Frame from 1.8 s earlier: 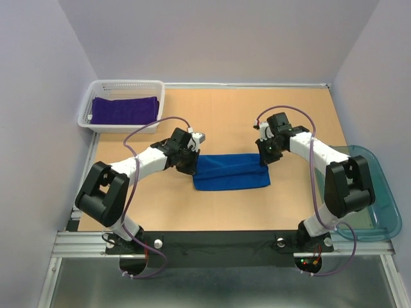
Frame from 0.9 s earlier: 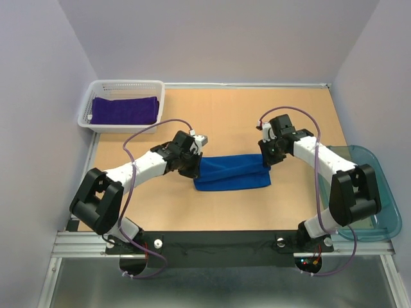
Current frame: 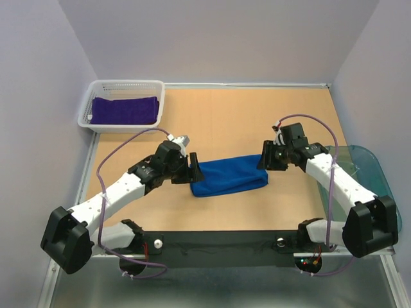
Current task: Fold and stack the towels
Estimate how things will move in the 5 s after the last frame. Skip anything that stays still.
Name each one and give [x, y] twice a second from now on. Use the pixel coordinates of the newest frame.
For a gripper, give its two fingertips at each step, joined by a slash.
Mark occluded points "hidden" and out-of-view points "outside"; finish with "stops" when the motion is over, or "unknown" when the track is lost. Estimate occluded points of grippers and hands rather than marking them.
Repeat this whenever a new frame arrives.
blue towel: [229, 176] [229, 176] [225, 177] [223, 178] [223, 178] [222, 177] [220, 178] [215, 177] [213, 177] [218, 176] [225, 175]
robot's left gripper: [191, 179]/[204, 178] [190, 192]/[194, 190] [187, 187]/[187, 187] [178, 177]/[189, 175] [192, 182]/[192, 182] [190, 183]/[190, 183] [188, 184]/[188, 184] [181, 182]/[181, 182] [181, 182]/[181, 182] [177, 184]/[177, 184] [187, 179]/[194, 176]
robot's right gripper: [256, 167]/[264, 168] [252, 174]/[259, 176] [257, 186]/[265, 189] [253, 161]/[259, 163] [251, 166]/[257, 168] [254, 162]/[260, 164] [236, 189]/[240, 189] [249, 195]/[254, 196] [240, 184]/[244, 185] [254, 184]/[257, 185] [257, 174]/[262, 175]

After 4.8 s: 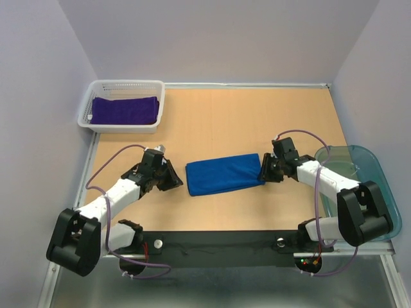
robot's left gripper: [179, 184]/[182, 183] [201, 182]/[205, 181] [197, 193]/[197, 193] [192, 186]/[203, 183] [159, 164]/[176, 155] [139, 171]/[157, 161] [141, 167]/[158, 158] [158, 174]/[174, 165] [180, 183]/[193, 172] [189, 180]/[199, 171] [192, 178]/[192, 178]
robot's right gripper: [257, 178]/[263, 180] [255, 167]/[258, 168] [265, 167]/[267, 167] [264, 162]/[270, 162] [207, 182]/[219, 173] [185, 194]/[194, 186] [190, 190]/[192, 188] [196, 188]/[196, 188] [193, 183]/[194, 183] [192, 183]/[192, 183] [192, 185]/[201, 180]

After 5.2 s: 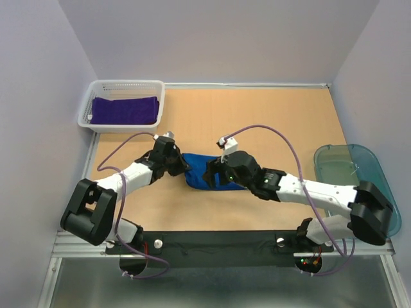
blue towel: [216, 173] [188, 139] [162, 109] [148, 102] [140, 105] [132, 108] [130, 109] [126, 110] stops
robot's left gripper: [190, 168]/[190, 168] [171, 119]/[171, 119] [144, 90]/[144, 90] [121, 96]/[121, 96] [112, 94]/[112, 94] [107, 100]/[107, 100] [102, 100]/[102, 100] [85, 101]/[100, 98] [102, 97]/[120, 92] [108, 117]/[135, 115] [82, 162]/[106, 152]
robot's right gripper: [202, 176]/[217, 168] [223, 178]/[242, 170] [228, 181]/[247, 171] [222, 179]/[240, 167] [220, 179]/[238, 168] [222, 181]/[239, 169] [222, 181]/[240, 169] [225, 180]/[242, 168] [256, 147]/[278, 146] [306, 127]/[330, 136] [318, 145]/[342, 153]

